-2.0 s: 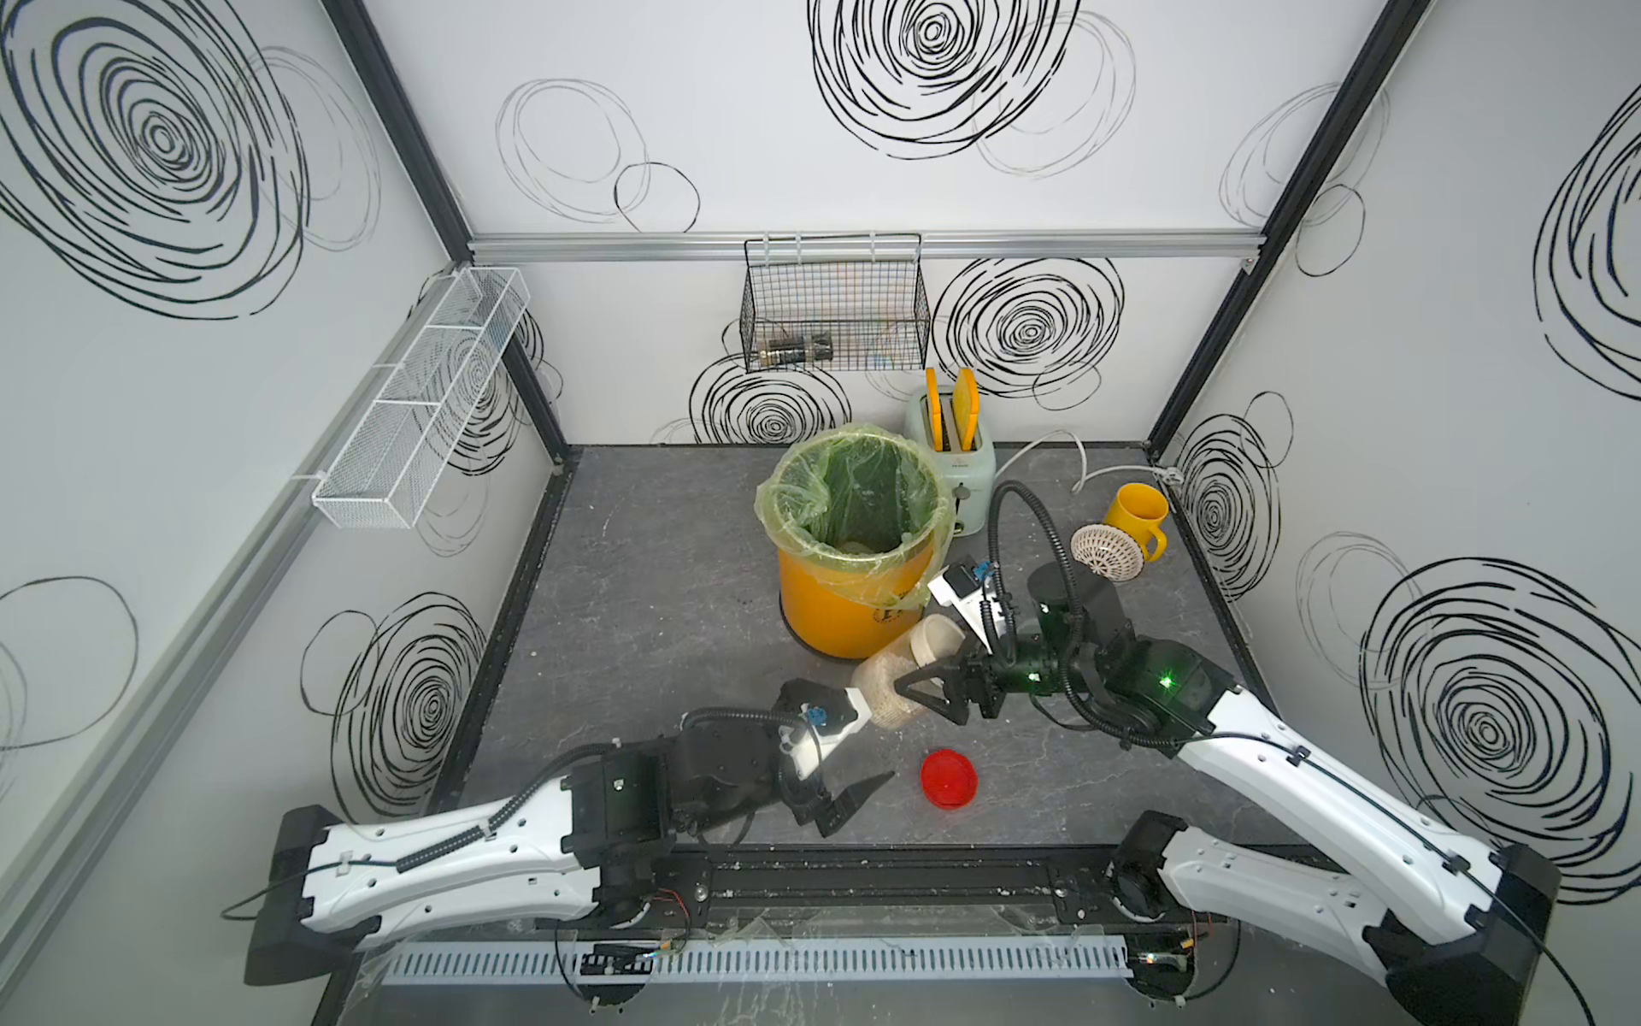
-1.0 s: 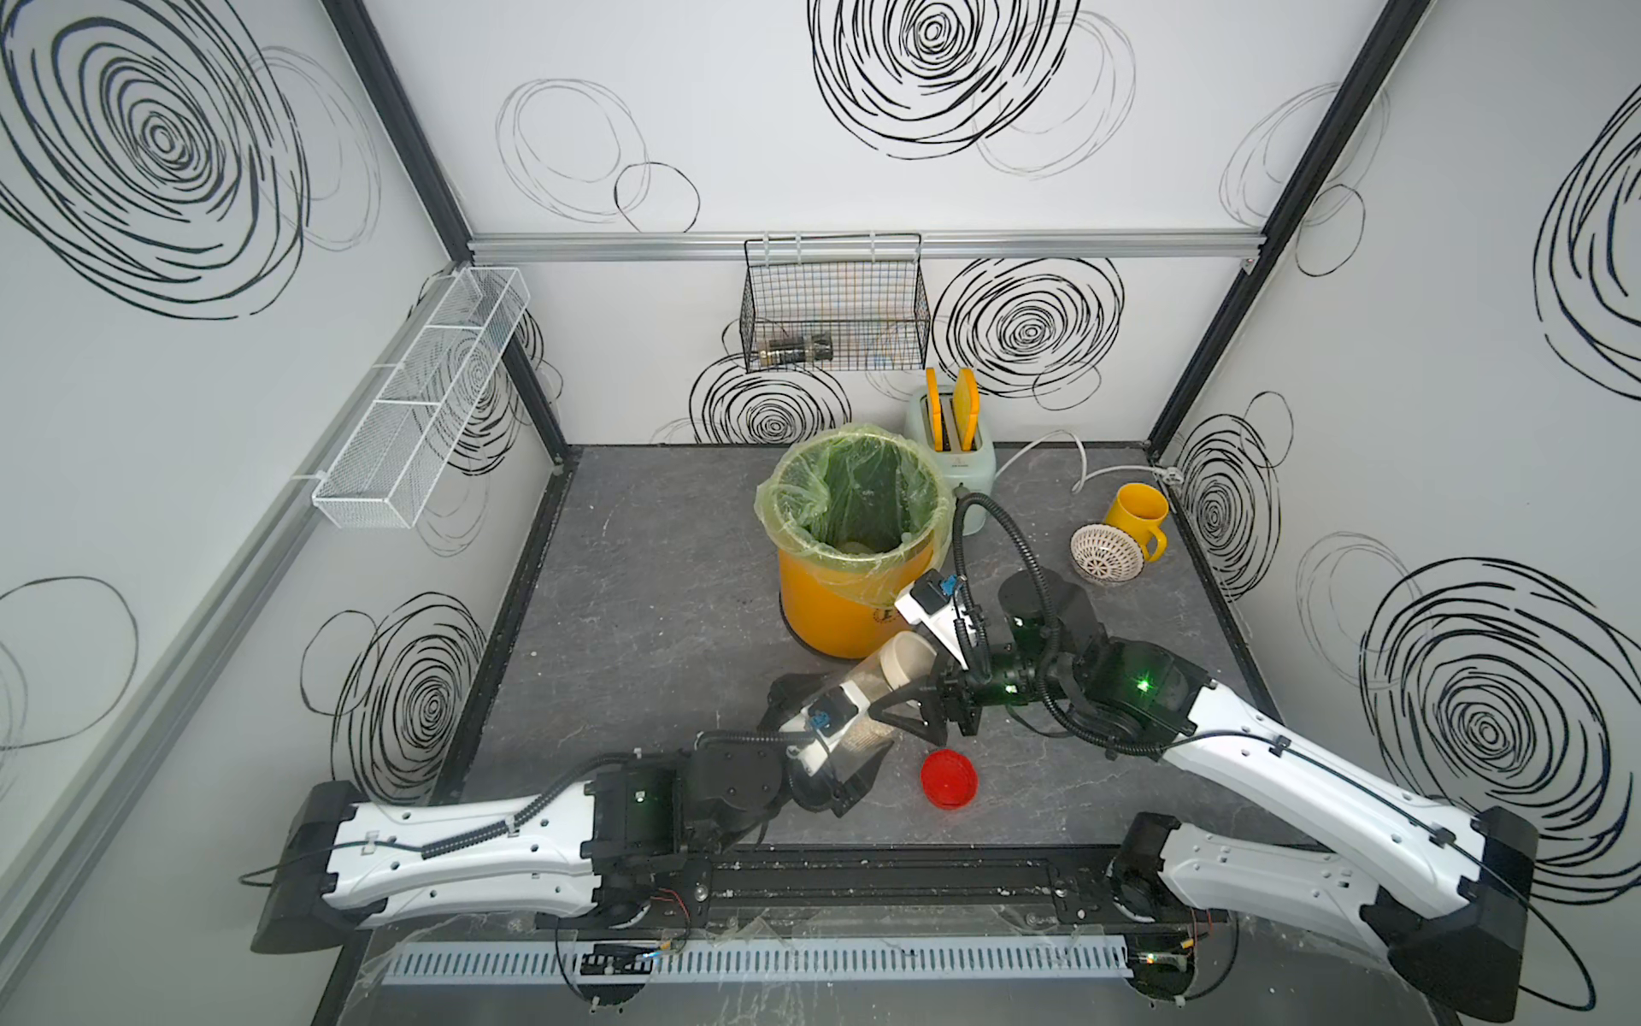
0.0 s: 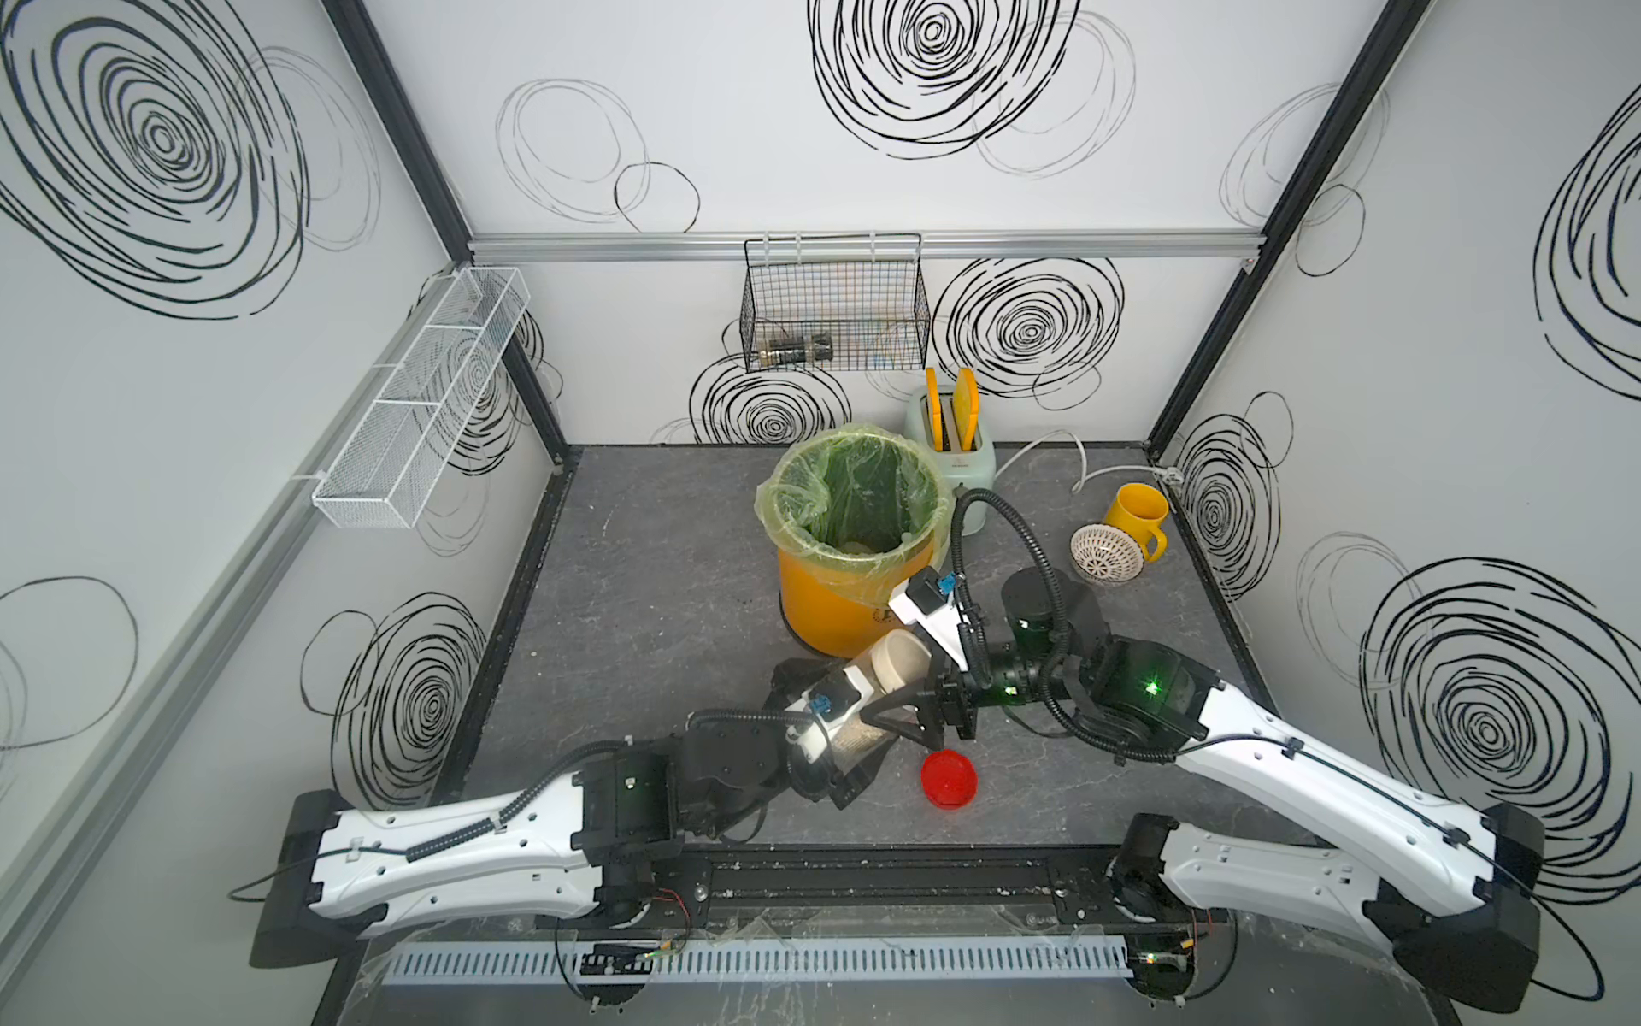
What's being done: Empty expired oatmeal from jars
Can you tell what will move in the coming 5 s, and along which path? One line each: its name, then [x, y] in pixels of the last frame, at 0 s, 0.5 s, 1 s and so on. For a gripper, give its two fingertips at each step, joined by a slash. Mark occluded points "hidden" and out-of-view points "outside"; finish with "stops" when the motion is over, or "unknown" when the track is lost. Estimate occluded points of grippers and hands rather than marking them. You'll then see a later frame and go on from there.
clear oatmeal jar: [864, 698] [859, 700] [851, 708] [851, 704] [851, 700] [853, 707] [855, 713] [856, 713] [853, 686] [851, 662] [851, 657]
beige jar lid: [897, 659] [895, 662] [892, 672] [895, 672] [897, 672] [896, 678] [894, 683] [892, 682] [889, 654] [888, 628] [890, 621]
robot's left gripper: [842, 661]/[895, 734] [847, 667]/[891, 732] [843, 667]/[883, 733] [843, 660]/[883, 725] [843, 660]/[883, 725] [841, 656]/[881, 721] [843, 661]/[880, 728] [851, 678]/[880, 754] [838, 647]/[877, 718] [839, 620]/[886, 682] [841, 612]/[889, 672]
robot's right gripper: [862, 714]/[877, 665] [858, 719]/[875, 664] [891, 714]/[913, 653] [873, 676]/[911, 642] [881, 666]/[922, 637] [873, 680]/[907, 652] [873, 694]/[898, 651] [895, 741]/[890, 653] [911, 689]/[933, 621] [918, 644]/[953, 594] [886, 619]/[925, 584]

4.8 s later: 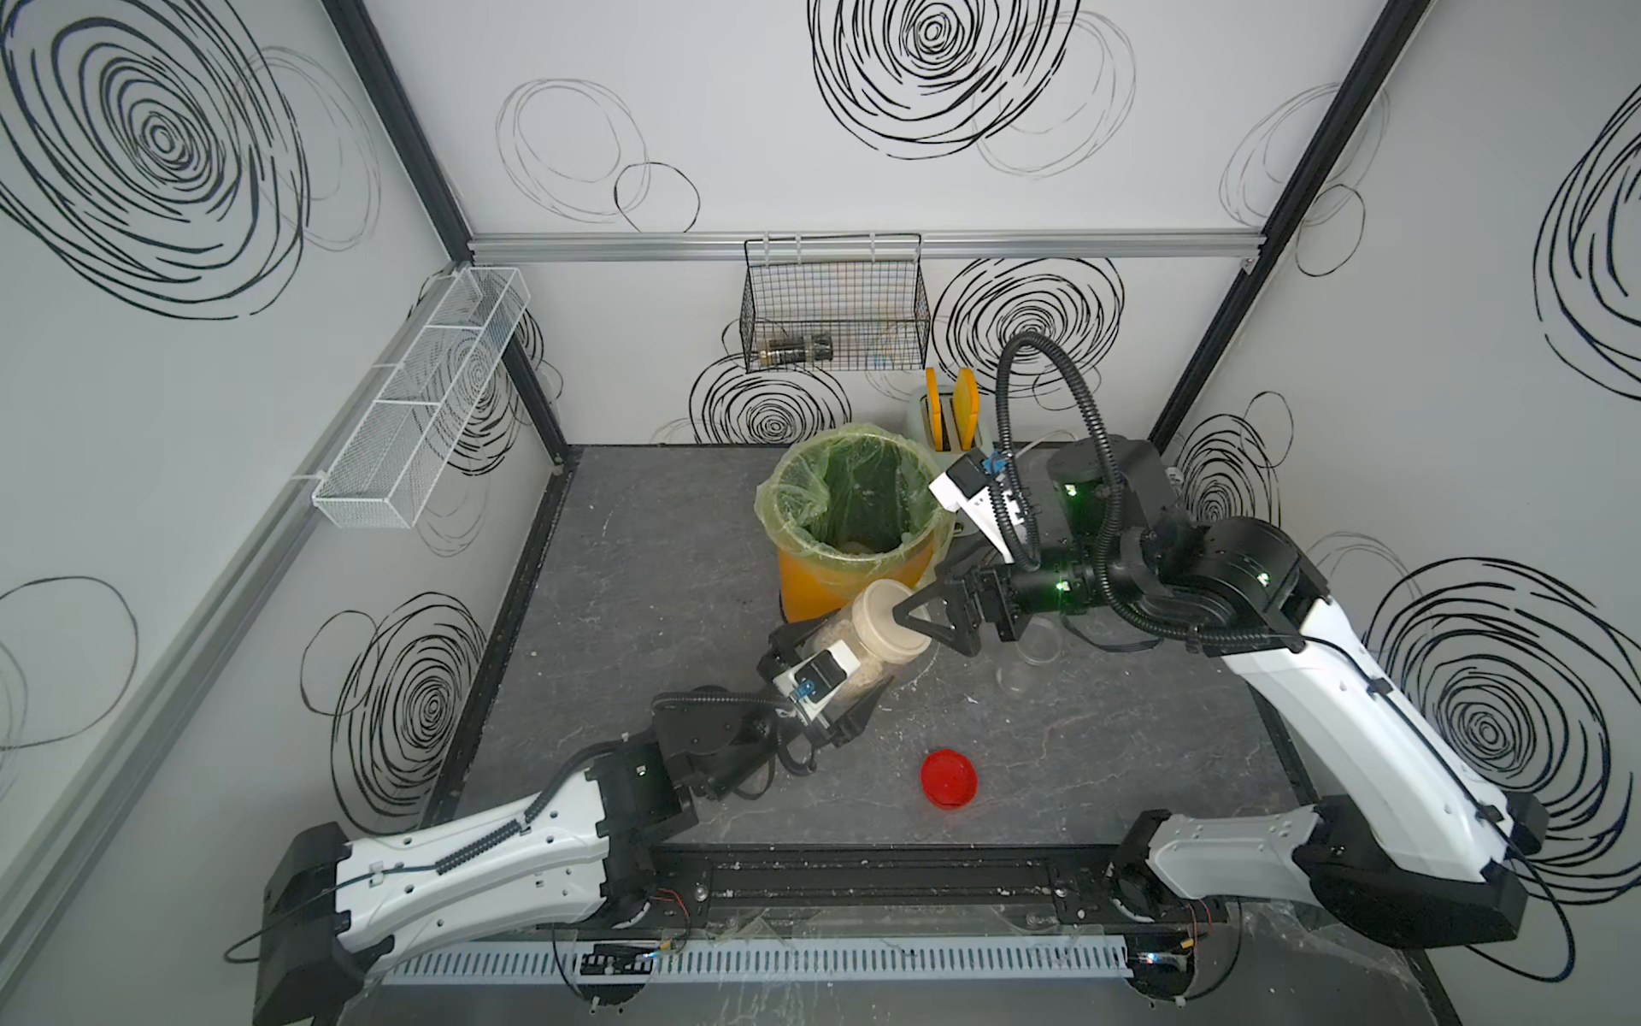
beige jar lid: [890, 621] [890, 621] [890, 621] [891, 629] [892, 649] [878, 636] [858, 596] [879, 610] stops
robot's left gripper: [840, 612]/[888, 673] [842, 612]/[889, 673] [843, 614]/[890, 675] [855, 625]/[894, 692] [862, 650]/[891, 723] [856, 633]/[887, 708] [827, 595]/[876, 657] [833, 597]/[883, 658] stops
robot's right gripper: [896, 615]/[935, 575] [876, 631]/[917, 597] [870, 640]/[903, 609] [878, 665]/[897, 612] [891, 699]/[880, 626] [914, 691]/[907, 602] [931, 618]/[968, 562] [866, 617]/[909, 573] [861, 616]/[909, 572] [865, 608]/[915, 561] [866, 609]/[915, 559]

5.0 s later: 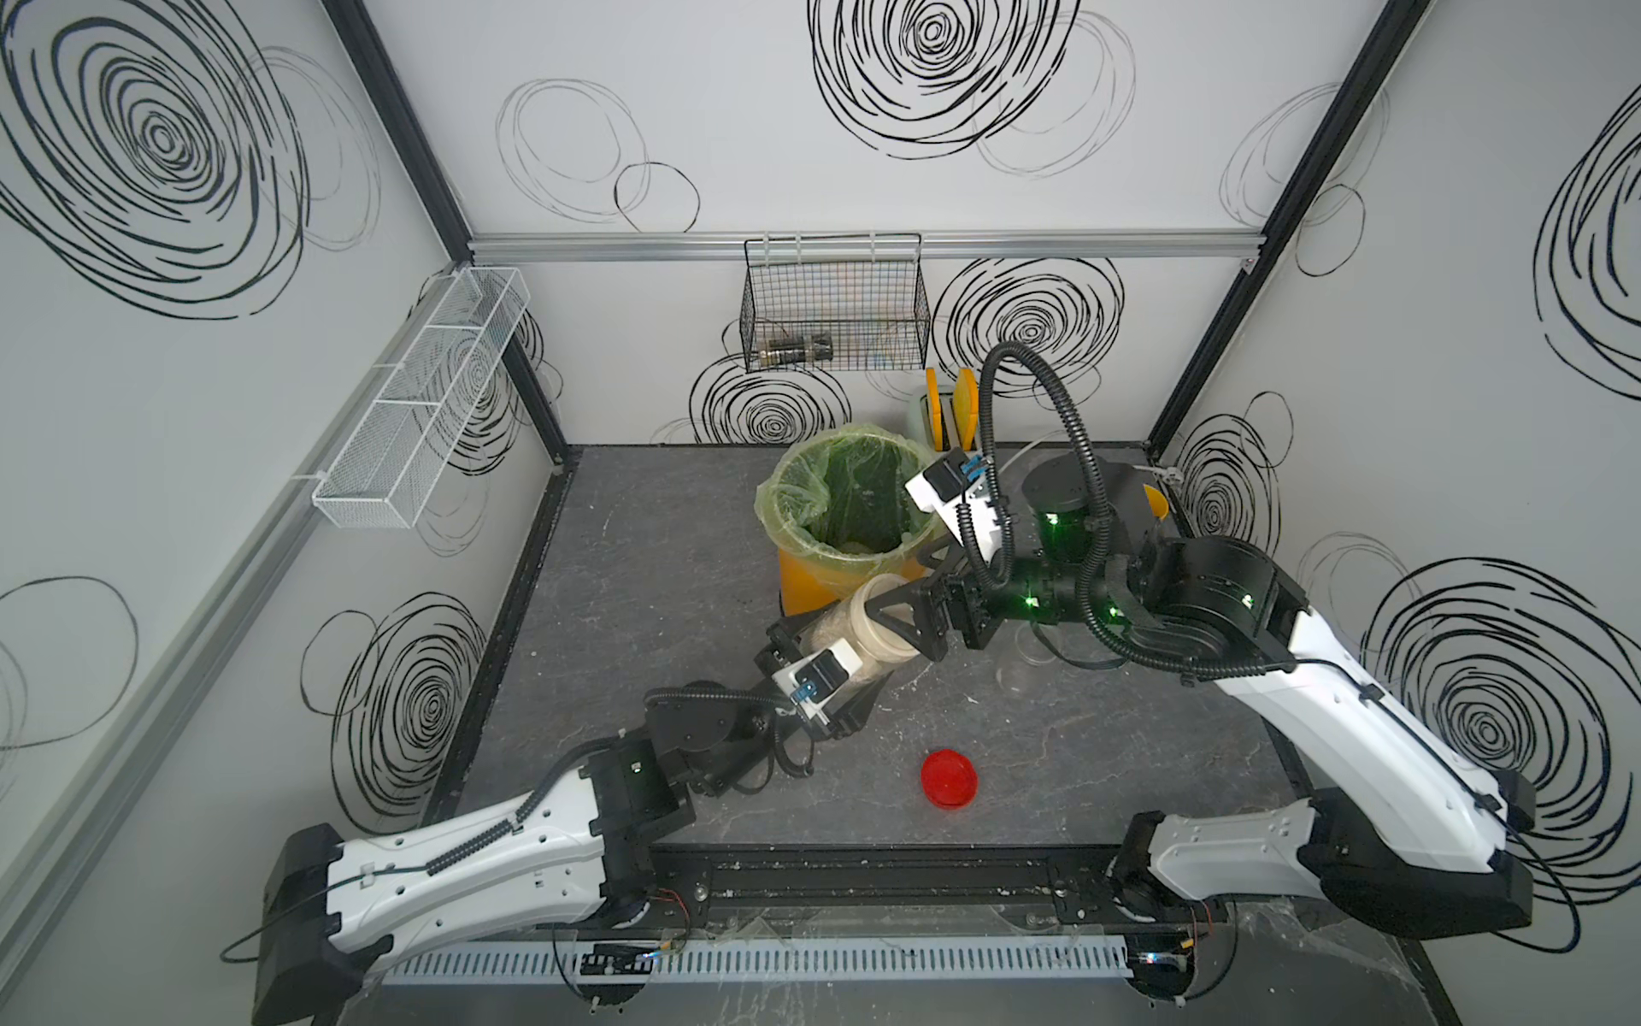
clear oatmeal jar: [854, 652] [854, 652] [851, 662] [856, 705] [849, 672] [834, 661] [820, 652] [819, 653] stops
beige jar lid: [887, 616] [890, 613] [887, 621] [905, 677] [913, 667] [961, 689] [1005, 711] [1003, 726] [1001, 734] [989, 735] [986, 739]
robot's left gripper: [841, 604]/[890, 666] [842, 605]/[890, 668] [840, 610]/[887, 675] [862, 651]/[892, 730] [851, 631]/[886, 705] [817, 613]/[862, 682] [810, 616]/[855, 683] [807, 618]/[852, 686] [808, 623]/[852, 690] stops
robot's right gripper: [866, 609]/[915, 559] [858, 649]/[902, 597] [862, 661]/[891, 605] [898, 731]/[885, 644] [908, 719]/[890, 627] [976, 650]/[1006, 581] [987, 720]/[1040, 715] [993, 720]/[1040, 734] [985, 731]/[1030, 747] [983, 718]/[1036, 737] [980, 675]/[1022, 680]

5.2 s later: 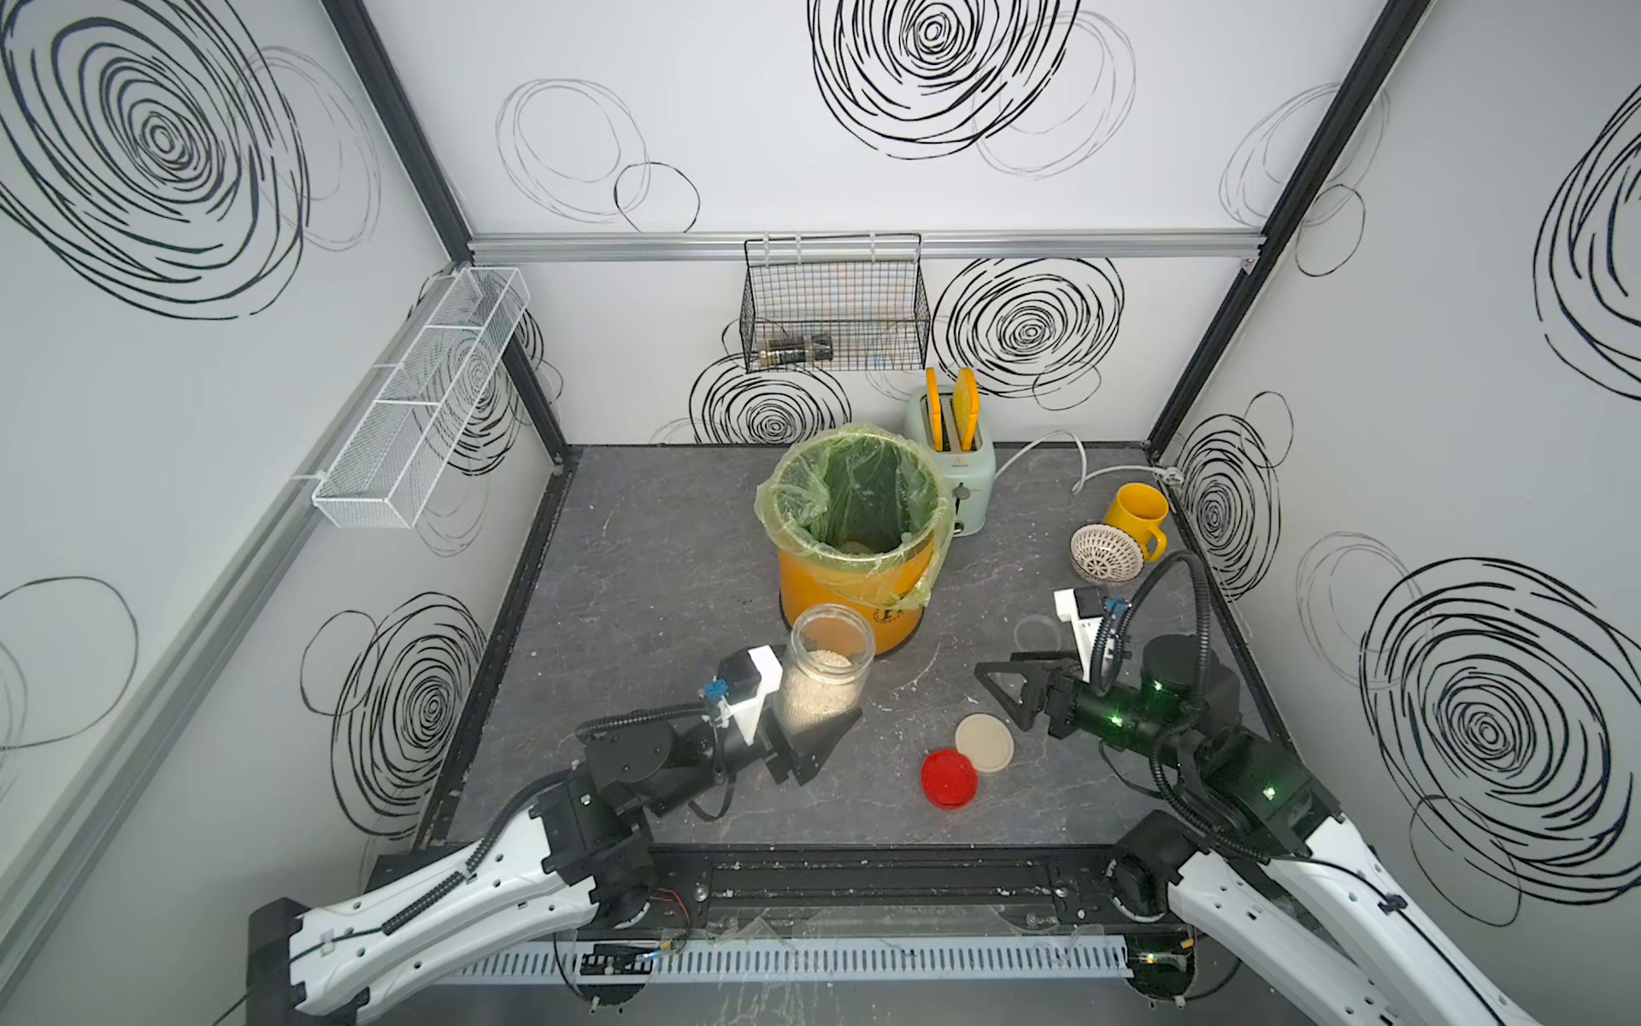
clear oatmeal jar: [823, 669] [839, 714] [839, 721] [837, 722] [836, 723] [871, 727] [880, 730] [872, 733] [865, 735] [861, 741] [859, 749]
robot's left gripper: [820, 646]/[859, 709] [833, 691]/[874, 758] [831, 685]/[873, 751] [832, 690]/[873, 758] [829, 688]/[871, 753] [777, 653]/[836, 706] [757, 645]/[821, 676] [753, 653]/[813, 680] [756, 660]/[816, 688] [758, 652]/[821, 680] [777, 683]/[838, 705]
robot's right gripper: [973, 670]/[1007, 659] [914, 687]/[932, 639] [864, 766]/[882, 687] [823, 755]/[839, 672] [819, 745]/[832, 676] [855, 704]/[884, 660] [860, 776]/[876, 715] [842, 786]/[852, 722] [838, 786]/[852, 715] [842, 777]/[861, 701] [904, 728]/[950, 673]

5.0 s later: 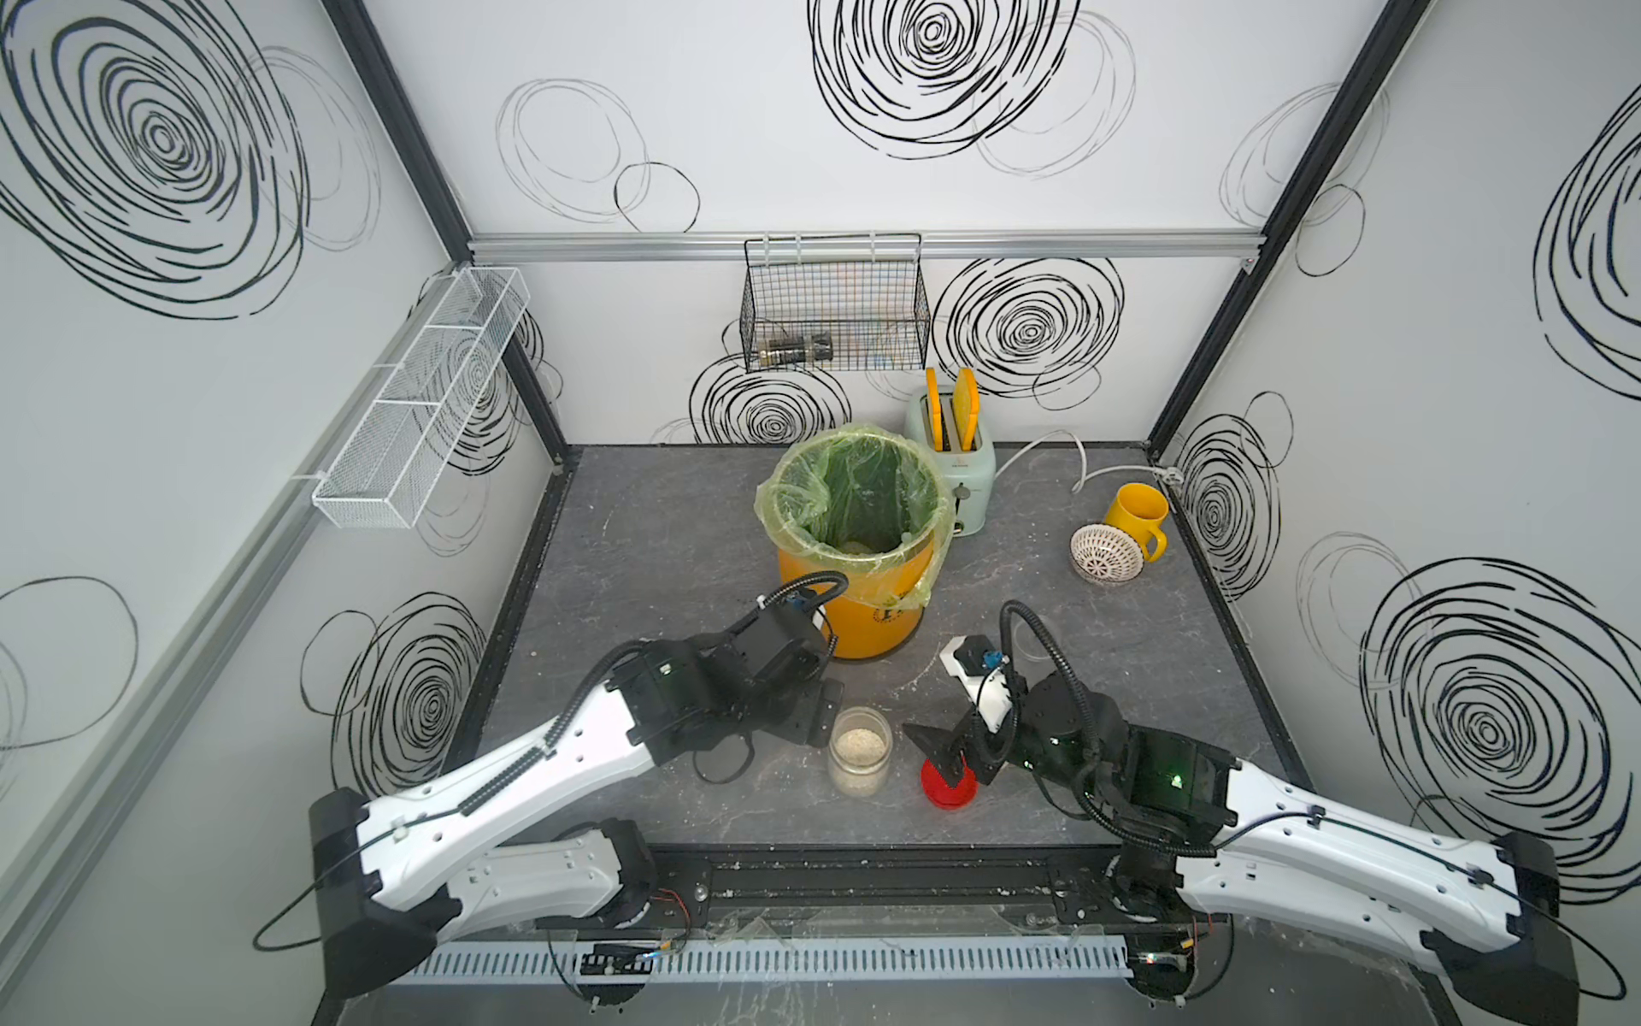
clear oatmeal jar: [859, 749] [859, 752] [862, 752] [871, 743] [868, 737] [868, 725] [863, 715] [860, 699] [864, 677] stops
robot's left gripper: [777, 683]/[838, 705] [821, 722]/[855, 734] [836, 721]/[856, 727] [836, 721]/[846, 724] [838, 721]/[845, 724] [826, 711]/[834, 712] [812, 703]/[819, 703] [811, 696]/[818, 696] [811, 666]/[817, 665] stops
robot's right gripper: [904, 728]/[950, 673] [912, 728]/[959, 675] [916, 727]/[962, 675] [916, 726]/[962, 673] [918, 724]/[966, 671] [932, 748]/[967, 680] [900, 785]/[923, 702] [901, 766]/[930, 684] [916, 718]/[932, 642] [882, 740]/[894, 650] [859, 727]/[870, 640]

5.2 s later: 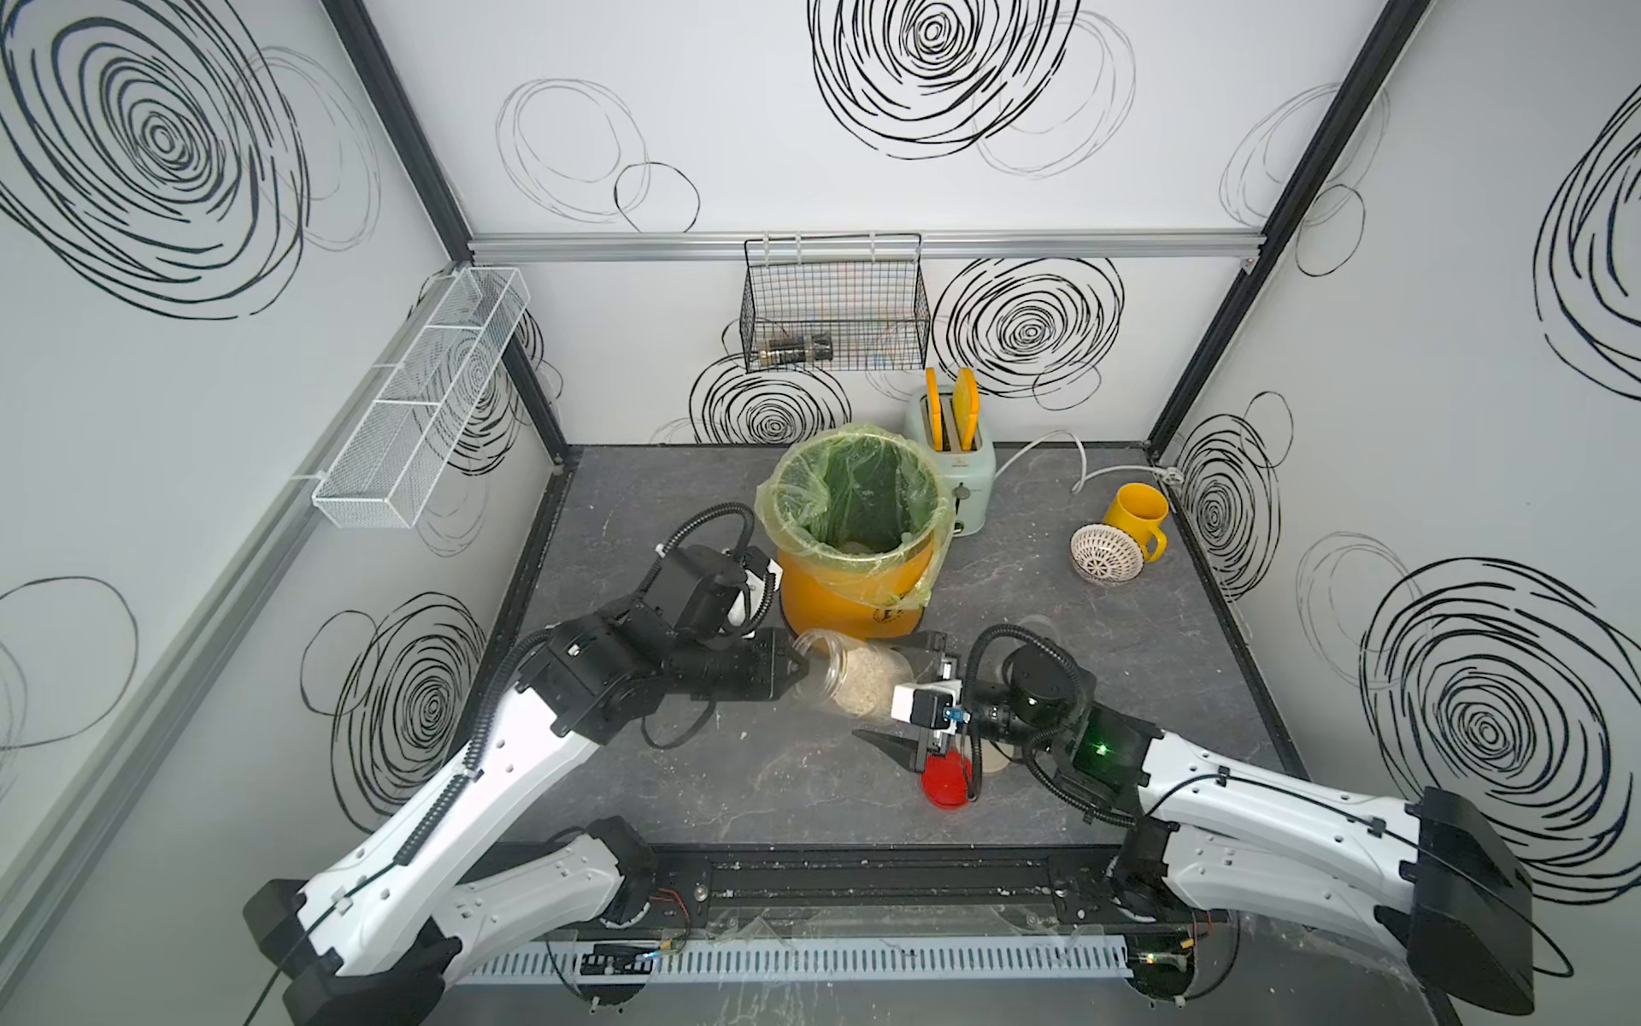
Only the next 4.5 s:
clear oatmeal jar: [854, 672] [859, 682] [859, 685] [859, 685] [859, 686] [864, 690] [897, 639] [951, 498] [955, 474] [952, 467]
robot's left gripper: [801, 670]/[808, 669] [805, 666]/[813, 668] [803, 666]/[810, 668] [807, 667]/[814, 669] [807, 670]/[815, 671] [800, 656]/[832, 663] [754, 587]/[825, 595] [743, 623]/[806, 627] [762, 627]/[820, 635] [771, 622]/[829, 629]
robot's right gripper: [853, 732]/[865, 645] [846, 733]/[863, 650] [843, 724]/[873, 649] [840, 726]/[871, 649] [841, 721]/[867, 653] [846, 726]/[872, 658] [885, 674]/[919, 611] [946, 541]/[989, 487] [968, 502]/[994, 443] [967, 487]/[975, 428]

